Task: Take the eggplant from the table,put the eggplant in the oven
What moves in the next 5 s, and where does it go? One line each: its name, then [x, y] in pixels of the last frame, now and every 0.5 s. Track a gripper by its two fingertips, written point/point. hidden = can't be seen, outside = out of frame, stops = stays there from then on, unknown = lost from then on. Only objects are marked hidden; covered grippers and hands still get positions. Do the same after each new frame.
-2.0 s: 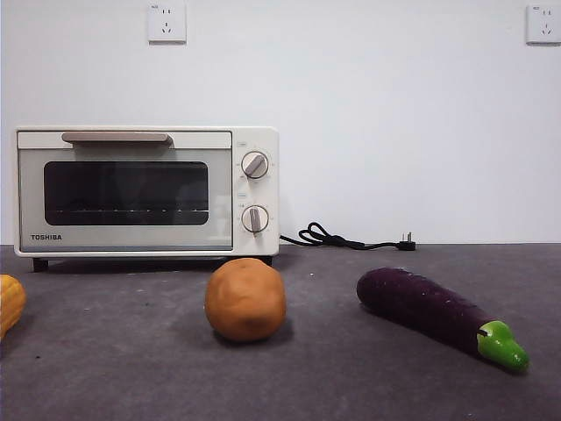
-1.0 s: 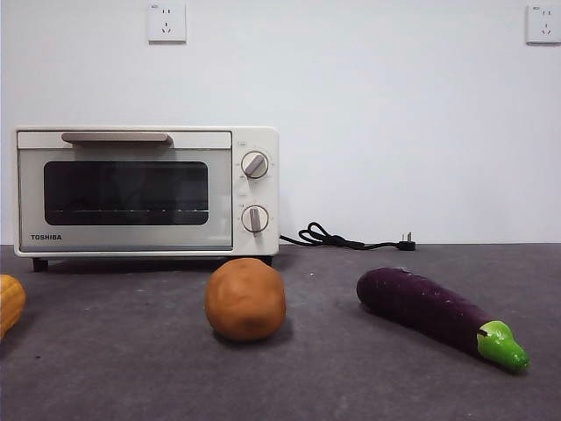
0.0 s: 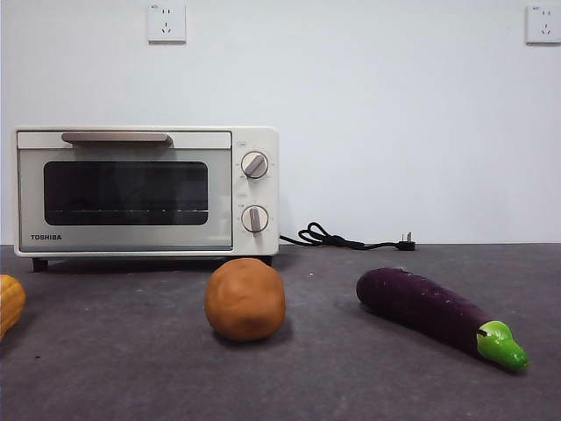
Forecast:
left gripper: outside outside outside outside [77, 76]/[80, 73] [86, 110]/[89, 106] [85, 114]/[88, 110] [92, 132]/[96, 130] [100, 133]/[103, 130] [130, 134]/[133, 131] [149, 136]/[152, 132]

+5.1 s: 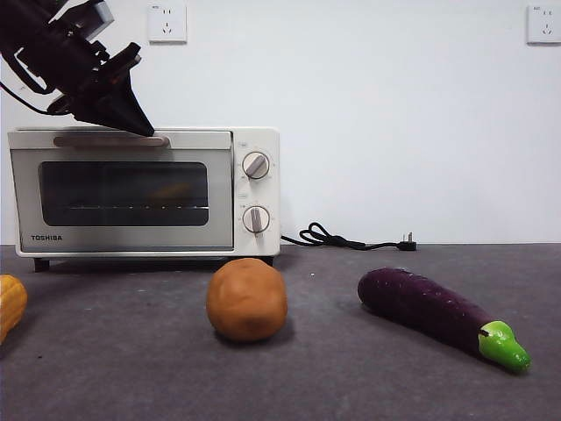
purple eggplant: [437, 314] [437, 314] [437, 314] [437, 314] [437, 314] [437, 314] [437, 314] [437, 314] [425, 282] [237, 41] [76, 113]
oven door with glass window: [123, 191] [115, 196] [115, 199] [107, 250] [106, 260] stops
left gripper: [151, 136]/[154, 132] [170, 163]/[174, 158] [154, 48]/[159, 44] outside outside outside outside outside outside outside outside
right gripper: outside outside outside outside outside [435, 114]/[504, 139] [392, 269]/[482, 278] [440, 356]/[514, 348] [450, 319]/[485, 310] [237, 47]/[259, 86] [46, 113]/[66, 148]

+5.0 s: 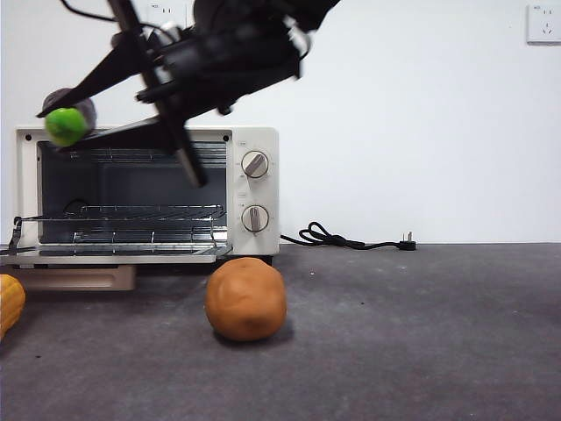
purple eggplant: [69, 116] [109, 172] [159, 176] [165, 197] [164, 202] stops
right gripper: [38, 116]/[58, 151] [74, 167]/[86, 192] [136, 169]/[145, 193] [126, 157]/[145, 203] [122, 121]/[153, 167] [170, 42]/[215, 69] [215, 0]/[255, 10] outside outside outside outside

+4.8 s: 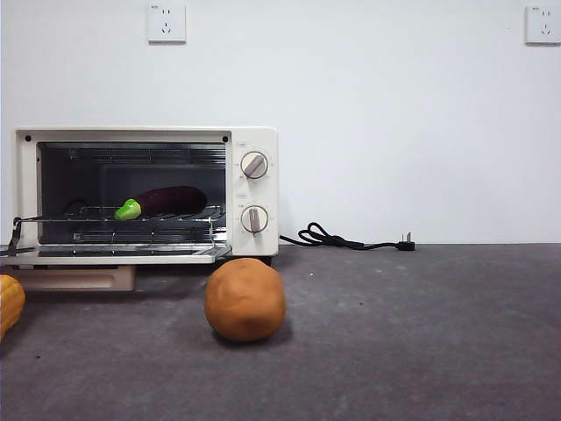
purple eggplant: [164, 202] [164, 202] [164, 202] [164, 202] [164, 202] [166, 200] [172, 192] [174, 189] [179, 194] [182, 197] [182, 197]
oven door with glass window: [106, 260] [106, 260] [106, 260] [106, 260] [106, 260] [107, 255] [111, 218] [115, 199] [121, 193] [124, 190] [124, 190]
left gripper: outside outside outside outside outside outside outside outside outside [20, 155]/[22, 151] [23, 122]/[25, 118]

